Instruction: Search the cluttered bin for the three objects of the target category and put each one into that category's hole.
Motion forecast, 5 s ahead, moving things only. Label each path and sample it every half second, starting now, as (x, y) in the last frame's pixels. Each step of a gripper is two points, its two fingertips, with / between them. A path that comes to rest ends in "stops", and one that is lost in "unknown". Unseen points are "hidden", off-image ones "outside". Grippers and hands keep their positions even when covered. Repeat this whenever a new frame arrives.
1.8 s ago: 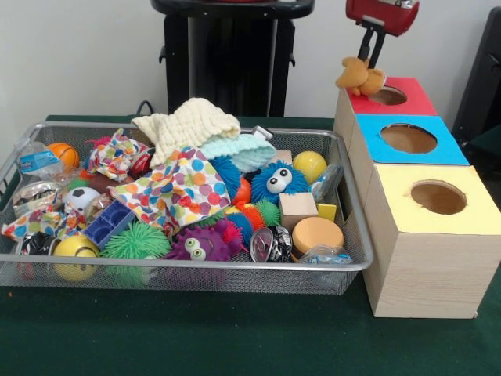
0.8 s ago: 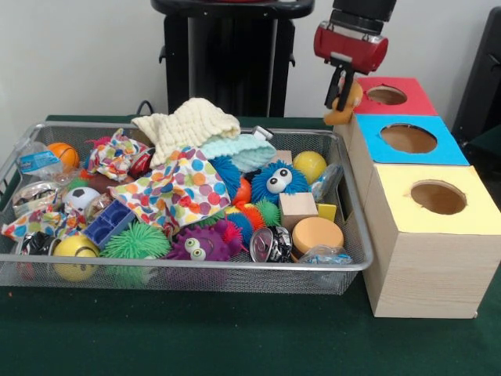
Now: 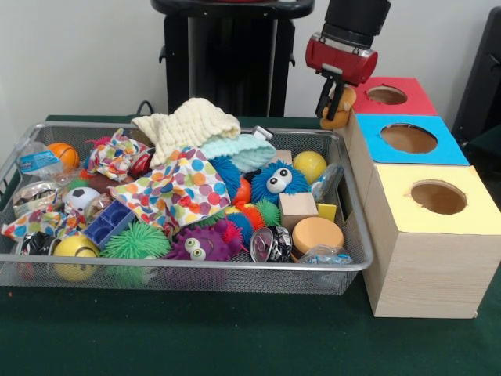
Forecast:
small brown plush monkey: (337, 108) (338, 108) (352, 84) (373, 52) (380, 47) (377, 58) (374, 77) (373, 81) (374, 83) (377, 86) (381, 89)
gripper: (318, 116)/(318, 116) (320, 114)/(320, 114) (343, 72)/(343, 72) (367, 36)/(367, 36) (372, 37)/(372, 37) (367, 50)/(367, 50) (365, 74)/(365, 74) (368, 78)/(368, 78) (365, 77)/(365, 77) (372, 83)/(372, 83) (378, 92)/(378, 92)

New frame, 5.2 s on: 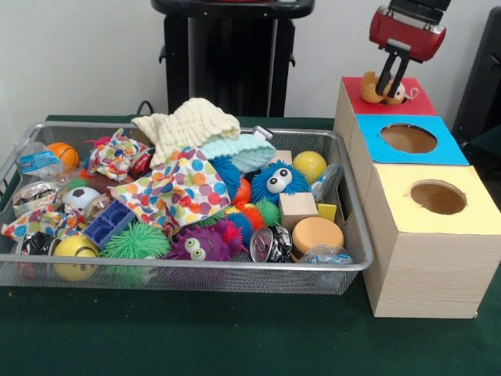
small brown plush monkey: (383, 89) (383, 90) (385, 92) (385, 92) (385, 92) (391, 85) (401, 93) (394, 94) (389, 93) (383, 91) (384, 91)
gripper: (378, 93)/(378, 93) (377, 99)/(377, 99) (379, 109)/(379, 109) (379, 109)/(379, 109) (380, 108)/(380, 108) (388, 98)/(388, 98) (392, 88)/(392, 88) (384, 87)/(384, 87) (374, 84)/(374, 84) stops

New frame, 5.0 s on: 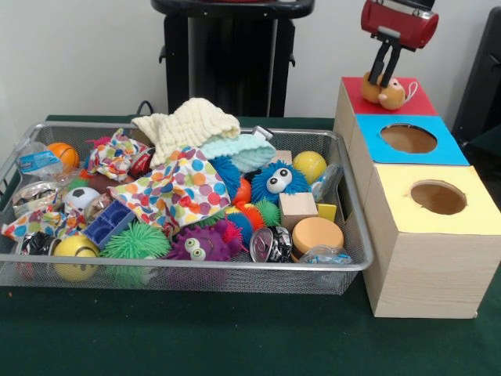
gripper: (371, 83)/(371, 83) (378, 82)/(378, 82) (386, 80)/(386, 80) (387, 81)/(387, 81) (377, 89)/(377, 89) (370, 99)/(370, 99) (371, 101)/(371, 101) (371, 101)/(371, 101) (373, 101)/(373, 101) stops

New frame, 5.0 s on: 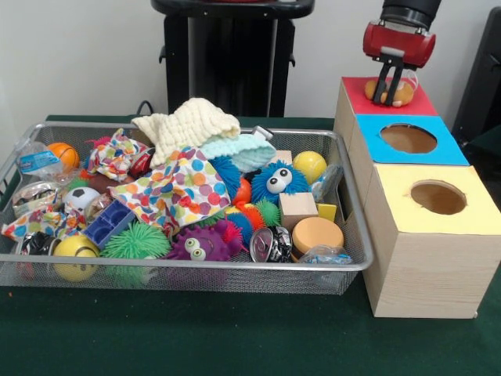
gripper: (375, 102)/(375, 102) (375, 101)/(375, 101) (376, 101)/(376, 101) (368, 103)/(368, 103) (368, 104)/(368, 104) (368, 106)/(368, 106) (367, 111)/(367, 111) (367, 110)/(367, 110) (368, 109)/(368, 109) (369, 110)/(369, 110) (371, 112)/(371, 112)

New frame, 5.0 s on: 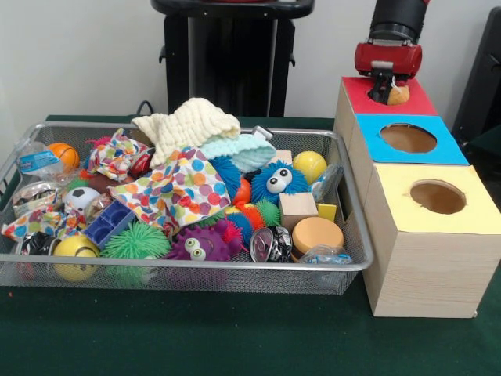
gripper: (371, 112)/(371, 112) (375, 112)/(375, 112) (376, 110)/(376, 110) (374, 111)/(374, 111) (373, 111)/(373, 111) (374, 111)/(374, 111) (375, 111)/(375, 111) (374, 110)/(374, 110) (373, 103)/(373, 103) stops

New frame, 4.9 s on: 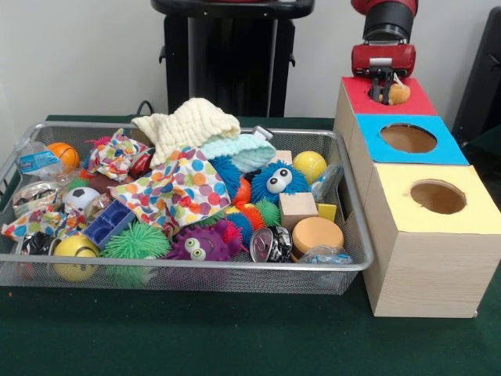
gripper: (374, 102)/(374, 102) (372, 107)/(372, 107) (372, 110)/(372, 110) (373, 109)/(373, 109) (373, 110)/(373, 110) (375, 109)/(375, 109) (377, 107)/(377, 107) (380, 104)/(380, 104) (383, 103)/(383, 103) stops

